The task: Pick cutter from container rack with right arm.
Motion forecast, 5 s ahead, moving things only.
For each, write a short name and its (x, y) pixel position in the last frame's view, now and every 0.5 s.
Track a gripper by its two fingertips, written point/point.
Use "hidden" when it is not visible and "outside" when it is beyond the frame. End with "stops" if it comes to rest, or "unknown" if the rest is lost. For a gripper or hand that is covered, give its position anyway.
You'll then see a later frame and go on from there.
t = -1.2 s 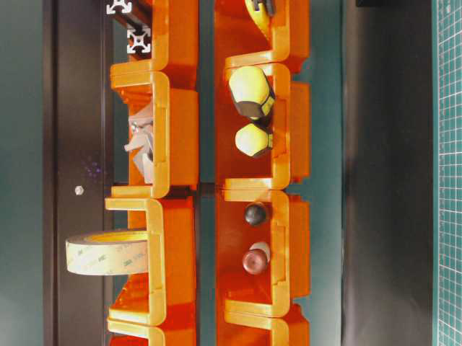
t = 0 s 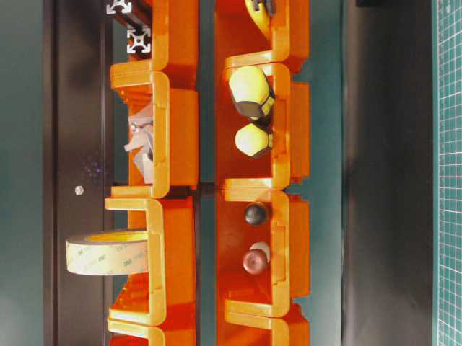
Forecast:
yellow utility cutter: (261, 13) (261, 13) (261, 13) (261, 13) (261, 13) (261, 13) (254, 15) (229, 26) (197, 50) (165, 74) (376, 192)
black robot gripper: outside outside outside outside outside (246, 11)/(282, 6) (240, 10)/(262, 10) (201, 13)/(222, 12) (142, 26)/(169, 25) (84, 40)/(117, 38) (323, 186)/(361, 185)

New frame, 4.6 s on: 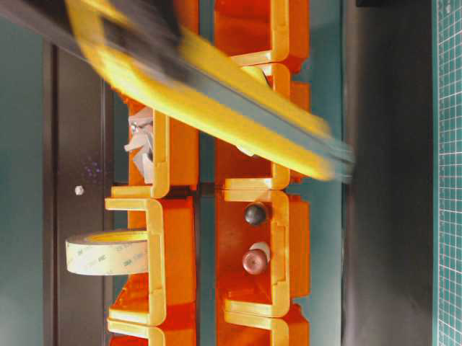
yellow utility cutter: (201, 92) (412, 213) (440, 193) (455, 160) hidden hidden hidden hidden hidden hidden hidden
black robot gripper: (126, 72)/(170, 71) (364, 210)/(400, 209) (435, 208)/(459, 202) outside outside outside outside outside outside outside outside

